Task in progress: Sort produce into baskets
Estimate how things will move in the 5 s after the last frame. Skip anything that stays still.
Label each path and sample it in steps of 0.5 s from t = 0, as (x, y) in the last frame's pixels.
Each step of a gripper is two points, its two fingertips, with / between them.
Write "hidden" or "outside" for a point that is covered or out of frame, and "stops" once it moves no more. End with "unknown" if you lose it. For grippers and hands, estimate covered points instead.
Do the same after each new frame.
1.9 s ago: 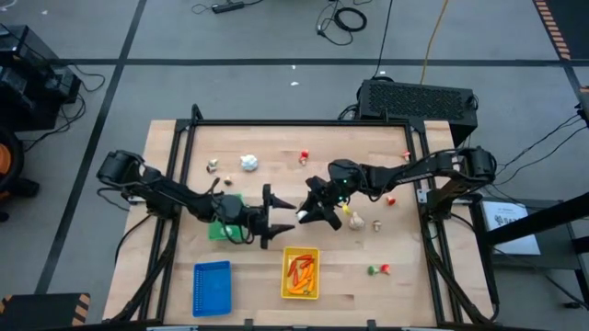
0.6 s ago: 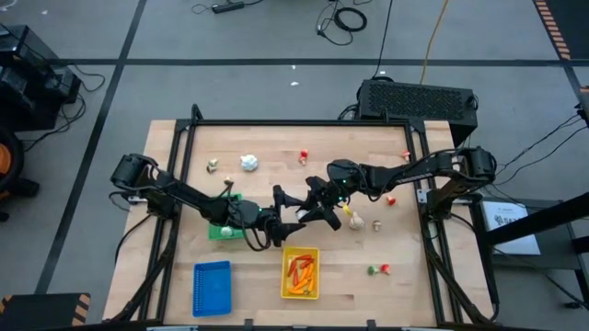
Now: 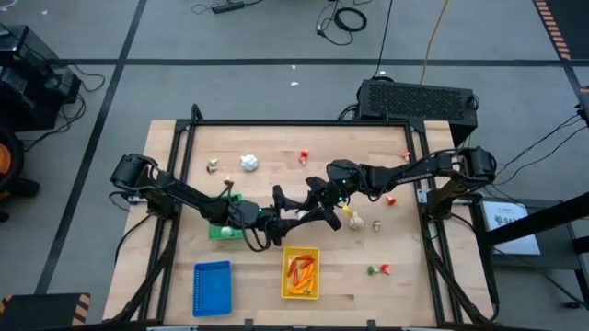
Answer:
small white garlic: (302, 214) (302, 214) (301, 212) (284, 215) (237, 205) (227, 208) (221, 211) hidden hidden hidden (221, 216)
robot's left gripper: (307, 207)/(306, 221) (306, 210)/(306, 218) (305, 209)/(305, 216) (288, 208)/(290, 215) (241, 200)/(242, 208) (220, 210)/(221, 218) (218, 206)/(220, 213) (222, 203)/(223, 210) (223, 203)/(225, 212) (225, 202)/(227, 213) (241, 194)/(244, 206)
robot's right gripper: (298, 220)/(296, 214) (299, 220)/(296, 214) (298, 218)/(295, 209) (298, 210)/(295, 197) (298, 213)/(295, 200) (296, 216)/(294, 201) (296, 218)/(294, 203) (298, 219)/(296, 204) (299, 220)/(297, 205) (299, 220)/(297, 205) (305, 220)/(304, 205)

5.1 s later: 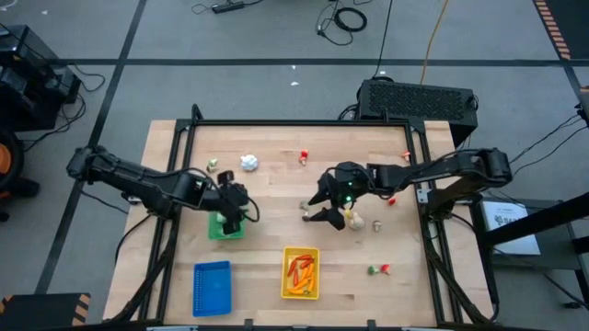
beige garlic bulb: (356, 222) hidden hidden hidden hidden hidden hidden (301, 231) (300, 228) (299, 224) (299, 223)
robot's left gripper: (247, 197)/(248, 210) (253, 184)/(254, 197) (264, 179)/(265, 192) (266, 183)/(267, 196) (267, 182)/(267, 194) (267, 182)/(267, 194) (283, 201)/(281, 214) (291, 217)/(286, 231) (292, 219)/(288, 233) (292, 218)/(289, 228) (291, 220)/(290, 222)
robot's right gripper: (309, 220)/(308, 205) (352, 231)/(359, 220) (354, 222)/(364, 211) (353, 224)/(365, 215) (351, 224)/(363, 214) (355, 220)/(362, 215) (306, 232)/(306, 223) (301, 238)/(300, 229) (299, 233)/(298, 224) stops

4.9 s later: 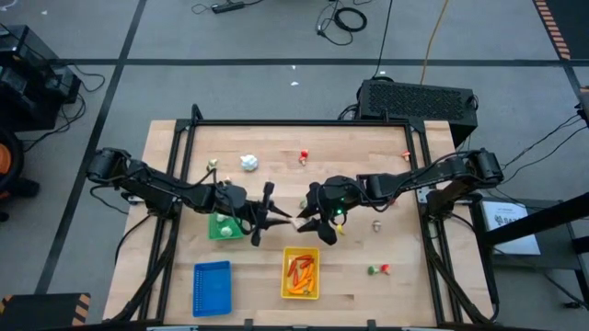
beige garlic bulb: (299, 223) (298, 220) (283, 220) (249, 210) (226, 210) (226, 210) (228, 218) stops
robot's left gripper: (291, 218)/(290, 221) (290, 220)/(289, 220) (278, 220)/(278, 220) (237, 210)/(237, 210) (217, 213)/(217, 213) (217, 213)/(218, 213) (224, 216)/(224, 217) (225, 213)/(226, 218) (229, 194)/(230, 201) (230, 156)/(230, 164) (233, 154)/(232, 161)
robot's right gripper: (298, 229)/(297, 220) (298, 224)/(298, 215) (301, 221)/(301, 203) (299, 216)/(299, 197) (298, 215)/(296, 196) (300, 217)/(298, 197) (300, 217)/(298, 197) (300, 217)/(298, 197) (300, 217)/(298, 197) (301, 219)/(299, 199) (308, 223)/(307, 203)

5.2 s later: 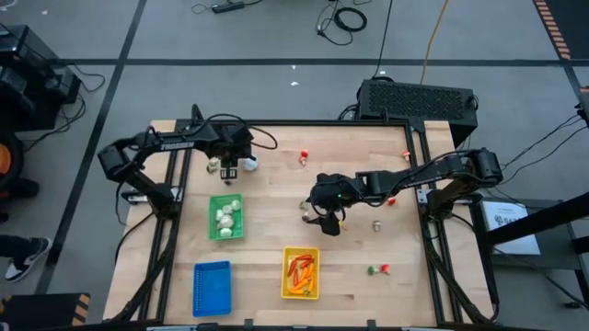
large white garlic bulb: (248, 163) (250, 162) (252, 162) (255, 161) (259, 158) (262, 157) (261, 158) (260, 160) (241, 175) (225, 202) hidden
robot's left gripper: (233, 153)/(233, 160) (234, 153)/(233, 160) (243, 156)/(241, 163) (247, 157)/(246, 163) (250, 158)/(250, 164) (254, 158)/(255, 165) (253, 162)/(254, 166) (250, 165)/(250, 166) (232, 180)/(232, 181) (215, 208)/(215, 209) (222, 209)/(222, 210)

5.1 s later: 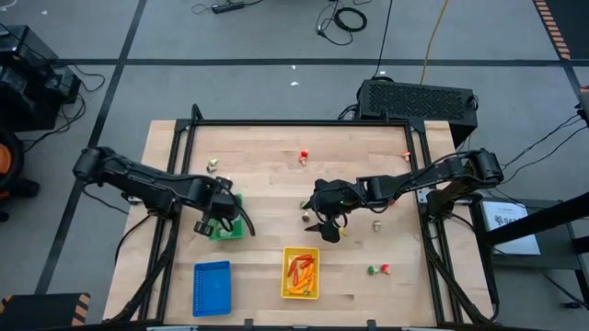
robot's left gripper: (222, 210)/(222, 210) (222, 206)/(221, 208) (222, 202)/(220, 209) (230, 200)/(229, 207) (242, 182)/(242, 190) (240, 159)/(244, 166) (229, 140)/(233, 146) (234, 148)/(237, 154) stops
robot's right gripper: (305, 229)/(303, 209) (305, 229)/(303, 209) (305, 229)/(303, 209) (303, 228)/(302, 209) (301, 224)/(301, 205) (300, 211)/(303, 192) (297, 208)/(304, 192) (296, 205)/(306, 191) (297, 209)/(308, 195) (299, 207)/(307, 197) (299, 202)/(301, 199)

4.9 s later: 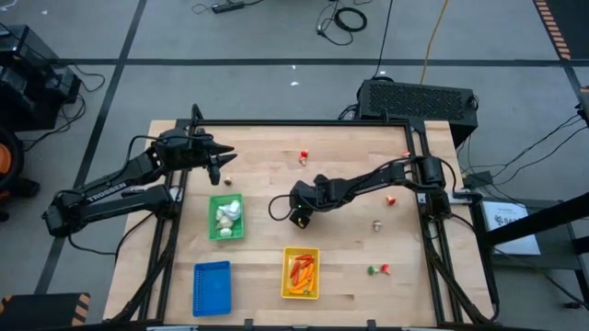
green-capped mushroom: hidden hidden (248, 236) (227, 265) (214, 277) (216, 278) (219, 277) stops
robot's left gripper: (234, 149)/(236, 155) (233, 151)/(236, 157) (232, 151)/(234, 156) (228, 149)/(231, 153) (224, 146)/(228, 151) (224, 148)/(228, 152) (224, 148)/(228, 152) (219, 156)/(223, 159) (217, 152)/(221, 156) (211, 152)/(216, 156) (206, 155)/(213, 160)
robot's right gripper: (301, 203)/(304, 199) (279, 202)/(280, 199) (245, 238)/(245, 234) (220, 269)/(220, 264) (209, 283)/(209, 278) (209, 283)/(209, 278) (210, 284)/(209, 274) (233, 244)/(231, 235) (276, 194)/(275, 184) (309, 187)/(310, 177) (315, 194)/(314, 185)

